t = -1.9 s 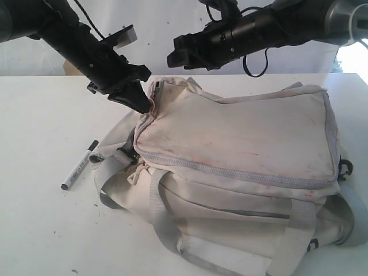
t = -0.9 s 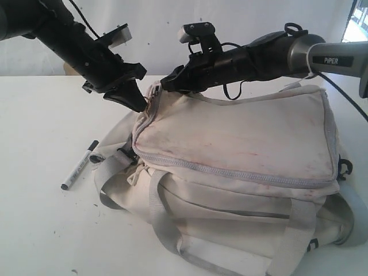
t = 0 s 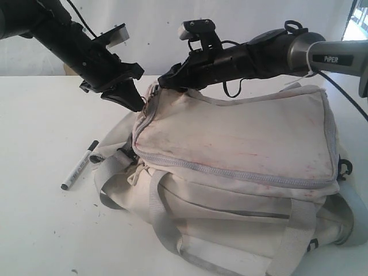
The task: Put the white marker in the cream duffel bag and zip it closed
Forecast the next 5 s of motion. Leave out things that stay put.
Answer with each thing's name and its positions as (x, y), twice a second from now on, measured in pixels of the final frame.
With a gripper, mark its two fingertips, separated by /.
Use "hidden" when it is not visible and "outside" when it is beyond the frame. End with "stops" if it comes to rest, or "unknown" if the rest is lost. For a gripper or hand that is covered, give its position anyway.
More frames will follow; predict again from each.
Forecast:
robot's left gripper: (143, 109)/(143, 109) (137, 112)/(137, 112) (134, 113)/(134, 113) (133, 124)/(133, 124) (133, 151)/(133, 151) (158, 171)/(158, 171) (153, 175)/(167, 157) (122, 146)/(141, 128) (121, 130)/(139, 108) (132, 140)/(146, 119) (147, 127)/(151, 115)
robot's right gripper: (157, 84)/(171, 78) (156, 100)/(173, 90) (172, 78)/(173, 78) (179, 74)/(179, 74) (182, 73)/(183, 74) (181, 75)/(182, 75) (172, 76)/(185, 80) (184, 82)/(191, 82) (209, 81)/(209, 81) (181, 111)/(181, 111) (162, 129)/(162, 129)

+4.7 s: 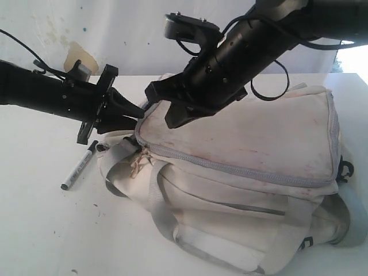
robot's left gripper: (140, 127)/(147, 115) (145, 133)/(151, 117) (129, 140)/(143, 121) (140, 141)/(150, 127) (158, 100)/(158, 98) (158, 99)/(158, 97) (155, 98)/(155, 96) stops
robot's right gripper: (167, 123)/(167, 123) (156, 136)/(156, 136) (155, 142)/(155, 142) (150, 144)/(150, 144) (141, 131)/(153, 132) (107, 145)/(138, 150) (119, 141)/(149, 142) (124, 139)/(152, 139) (124, 141)/(150, 141) (128, 139)/(143, 138) (143, 151)/(144, 150)

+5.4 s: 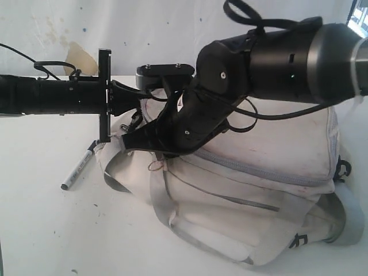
cream duffel bag: (232, 164) (232, 168) (225, 167) stops
robot's left gripper: (154, 99)/(154, 97) (152, 110)/(152, 108) (138, 106)/(138, 104) (138, 106)/(138, 104) (134, 116)/(139, 92) (105, 110)/(117, 91) (52, 127)/(73, 116) (27, 159)/(53, 151) (22, 165)/(46, 160) stops
robot's right gripper: (157, 156)/(158, 156) (195, 176)/(196, 176) (271, 187)/(272, 187) (318, 214)/(320, 214) (254, 205)/(288, 201) (246, 181)/(275, 178) (204, 153)/(233, 148) (155, 138)/(181, 129) (129, 138)/(153, 124) (125, 132)/(146, 117) (133, 132)/(144, 123)

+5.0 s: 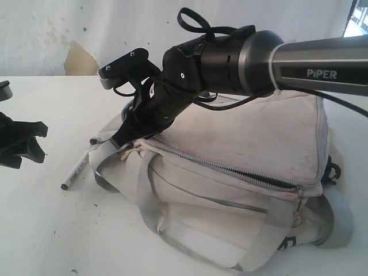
cream duffel bag: (225, 168) (226, 164) (226, 160) stops
white marker: (80, 165) (80, 165) (80, 165) (79, 166) (76, 165) (69, 162) (78, 133) (108, 121) (160, 115) (163, 104) hidden
robot's left gripper: (22, 164)/(47, 159) (23, 163)/(48, 157) (38, 167)/(67, 162) (63, 177)/(89, 170) (74, 177)/(80, 175) (66, 167)/(72, 167) (72, 136)/(78, 134) (107, 129)/(112, 127) (160, 123)/(165, 117) (165, 111)/(169, 104) (173, 115)/(184, 95)
robot's right gripper: (133, 132)/(144, 123) (152, 102)/(154, 101) (206, 60)/(208, 59) (225, 31)/(227, 30) stops

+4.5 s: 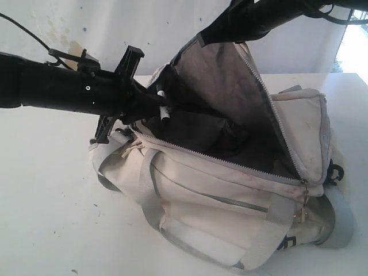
cream duffel bag: (227, 158) (226, 158) (226, 159) (226, 165) (225, 168) stops
robot's left gripper: (165, 111)/(169, 104) (173, 115)/(184, 95) (143, 113)/(163, 86) (55, 103)/(83, 84) (36, 103)/(66, 89) (66, 119)/(90, 116) (89, 147)/(116, 151) (125, 172)/(153, 181) (185, 158)/(215, 169) (229, 185)/(262, 196) (237, 186)/(269, 194)
robot's right gripper: (226, 33)/(228, 32) (226, 33)/(228, 32) (224, 37)/(226, 36) (164, 65)/(178, 61) (131, 88)/(176, 80) (240, 123)/(262, 116) (311, 165)/(335, 163) (303, 162)/(325, 166) (295, 159)/(316, 164) (308, 158)/(330, 163) (313, 174)/(334, 180)

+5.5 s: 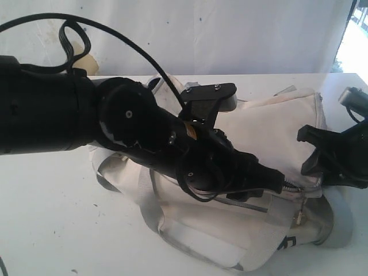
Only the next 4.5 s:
cream duffel bag: (225, 168) (221, 165) (218, 163) (216, 161) stops
robot's left gripper: (237, 186)/(270, 193) (237, 186)/(270, 193) (254, 194)/(287, 194) (265, 175)/(299, 175) (270, 184)/(303, 185) (273, 170)/(306, 172) (274, 177)/(305, 179) (287, 171)/(304, 172) (299, 181)/(299, 181) (278, 192)/(278, 192)
robot's right gripper: (300, 170)/(319, 180) (291, 161)/(293, 163) (284, 133)/(286, 135) (286, 133)/(288, 135) (282, 126)/(284, 128) (281, 126)/(283, 128) (281, 123)/(284, 125) (281, 122)/(284, 124) (284, 126)/(287, 128) (291, 136)/(293, 138)

